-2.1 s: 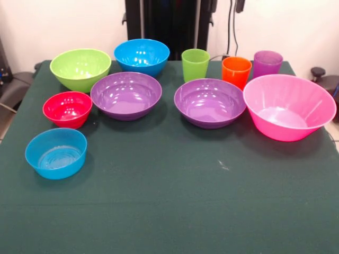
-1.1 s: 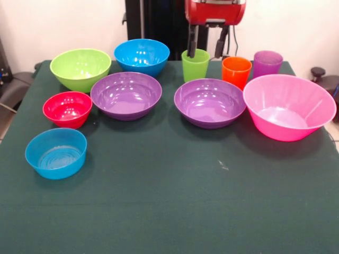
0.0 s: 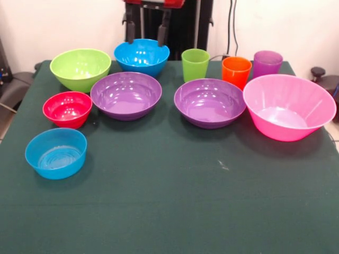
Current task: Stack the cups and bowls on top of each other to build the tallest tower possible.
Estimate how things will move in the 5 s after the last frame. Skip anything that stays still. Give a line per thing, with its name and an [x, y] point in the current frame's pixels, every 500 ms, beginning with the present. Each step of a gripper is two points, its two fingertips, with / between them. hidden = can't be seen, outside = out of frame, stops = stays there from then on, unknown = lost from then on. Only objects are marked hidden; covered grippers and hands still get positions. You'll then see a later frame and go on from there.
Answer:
gripper: [160, 46]/[137, 43] [135, 53]/[110, 49] [124, 50]/[97, 46] outside [194, 6]/[169, 4] [167, 37]/[143, 35] [161, 60]/[140, 58] [154, 80]/[134, 80] [151, 90]/[130, 91] [149, 86]/[126, 87] [124, 87]/[100, 88]

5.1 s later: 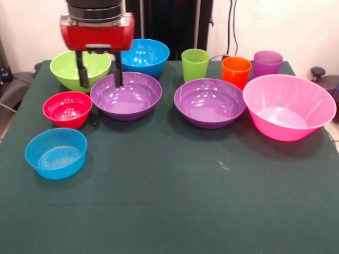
gripper: [117, 87]/[92, 87] [86, 96]/[63, 95] [85, 108]/[64, 108] [103, 116]/[84, 117] [112, 119]/[93, 121] [115, 125]/[95, 127] [121, 149]/[100, 152] [125, 159]/[104, 164] [124, 152]/[103, 158] [104, 146]/[82, 152] [93, 144]/[71, 149]

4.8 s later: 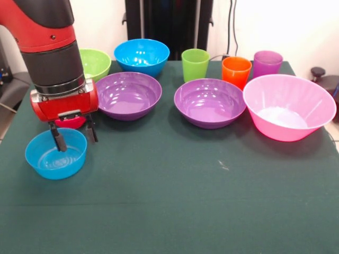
gripper: [94, 143]/[72, 149] [94, 145]/[72, 151] [96, 149]/[76, 155] [100, 152]/[81, 158] [101, 153]/[83, 158] [101, 153]/[83, 159] [101, 153]/[83, 159] [101, 154]/[83, 159] [102, 154]/[83, 159] stops

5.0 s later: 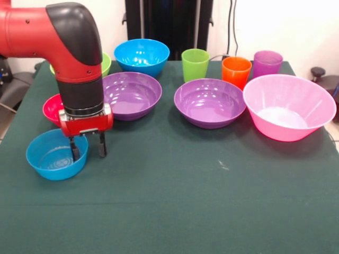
translucent blue bowl: [57, 154] [63, 153] [75, 150] [94, 147] [114, 143] [132, 141] [139, 140] [150, 140] [160, 140] [160, 138] [161, 134]
shallow purple bowl: [210, 103] [210, 103] [210, 103] [210, 103] [210, 103] [210, 103] [210, 103] [210, 103] [210, 103] [210, 103] [207, 96]
gripper: [103, 156]/[84, 160] [109, 157]/[90, 160] [118, 155]/[99, 157] [133, 153]/[115, 156] [153, 152]/[135, 154] [170, 152]/[152, 153] [177, 151]/[159, 152] [186, 151]/[168, 151] [198, 151]/[179, 151] [199, 145]/[181, 145] [189, 111]/[171, 110]

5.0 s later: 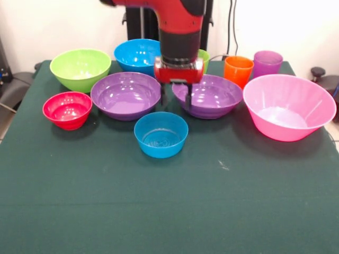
gripper: [189, 111]/[171, 110] [168, 80]/[150, 77] [162, 63]/[143, 60] [141, 55]/[123, 51] [147, 60]/[130, 57] [161, 74]/[144, 72] [174, 75]/[159, 73] [188, 73]/[172, 71] [191, 75]/[176, 73] [186, 76]/[173, 71] [185, 82]/[175, 74]

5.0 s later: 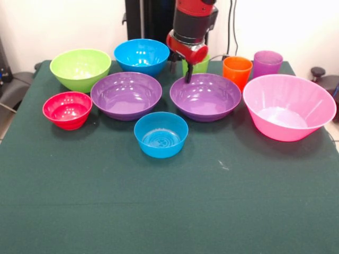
shallow purple bowl: [206, 97] [201, 96] [197, 96] [198, 96] [200, 97] stops
gripper: [185, 82]/[175, 74] [176, 81]/[166, 73] [170, 82]/[160, 74] [173, 87]/[162, 80] [180, 92]/[169, 85] [182, 92]/[172, 86] [182, 91]/[172, 85] [178, 87]/[176, 86] [177, 86]/[175, 85] [173, 82]/[173, 82] [175, 80]/[175, 80]

